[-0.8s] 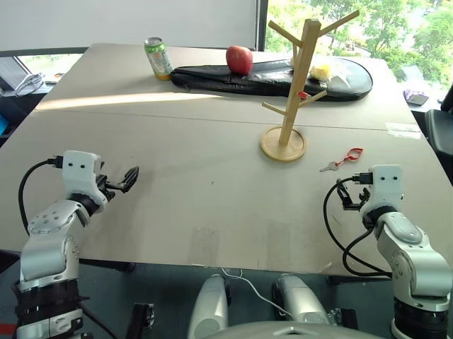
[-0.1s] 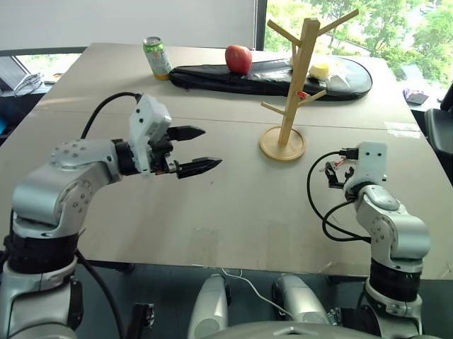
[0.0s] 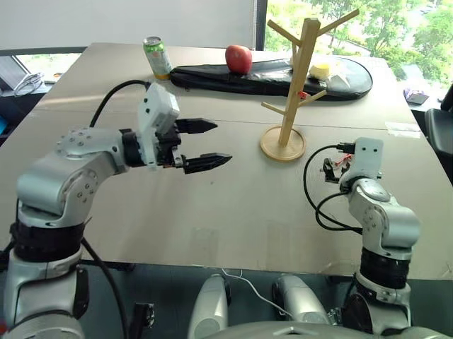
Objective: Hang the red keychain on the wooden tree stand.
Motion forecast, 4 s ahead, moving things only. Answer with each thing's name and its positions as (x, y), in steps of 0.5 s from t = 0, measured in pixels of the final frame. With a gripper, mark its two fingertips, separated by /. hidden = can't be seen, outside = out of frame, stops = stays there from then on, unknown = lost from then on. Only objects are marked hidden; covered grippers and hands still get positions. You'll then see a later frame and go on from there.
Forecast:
red keychain with key: (344, 159) (344, 159) (343, 158) (344, 158) (327, 141) (317, 114) (317, 106) (313, 119) (313, 107)
left gripper: (232, 156)/(218, 126) (243, 154)/(231, 122) (245, 151)/(233, 119) (247, 142)/(234, 111) (230, 127)/(215, 106) (219, 121)/(204, 105) (222, 120)/(206, 102) stops
right gripper: (326, 160)/(357, 161) (332, 155)/(357, 161) (338, 155)/(352, 159) (343, 157)/(349, 159) (328, 146)/(332, 145) (320, 119)/(324, 117) (320, 112)/(325, 110) (314, 119)/(319, 117) (316, 112)/(321, 109)

